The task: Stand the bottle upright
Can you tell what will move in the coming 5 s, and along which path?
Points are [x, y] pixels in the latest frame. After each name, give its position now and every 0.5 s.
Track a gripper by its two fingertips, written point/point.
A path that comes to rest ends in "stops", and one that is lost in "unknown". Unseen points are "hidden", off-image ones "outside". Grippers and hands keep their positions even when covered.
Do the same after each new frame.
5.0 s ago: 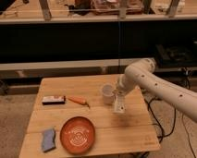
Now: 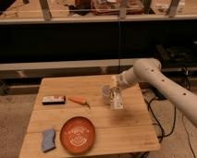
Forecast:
robot's right gripper: [114, 89]/[112, 88] [113, 89]/[112, 88] [114, 89]/[112, 89] [114, 89]/[112, 89] [114, 89]/[113, 89] [114, 90]/[112, 90] [114, 90]/[112, 90] [114, 91]/[112, 91] [114, 91]/[112, 91] stops

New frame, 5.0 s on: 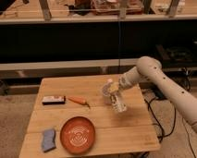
clear plastic bottle: [116, 97] [116, 98] [116, 98] [115, 99] [115, 99] [115, 99] [115, 100] [115, 100] stops
robot's right gripper: [113, 92]/[112, 92] [112, 92]/[111, 93] [111, 92]/[110, 93] [110, 93]/[109, 93] [110, 93]/[109, 94] [110, 94]/[109, 94] [110, 94]/[109, 95] [110, 95]/[109, 96] [110, 96]/[109, 96] stops

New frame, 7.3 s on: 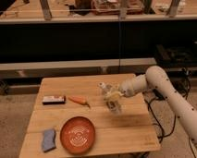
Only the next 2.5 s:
clear plastic bottle: [110, 100] [112, 102] [113, 107] [113, 110] [113, 111] [113, 111]
robot's right gripper: [108, 97]/[108, 98] [109, 98]/[108, 99] [110, 102]/[110, 103] [112, 108]/[112, 109] [112, 106]/[112, 108] [114, 109]/[113, 110]

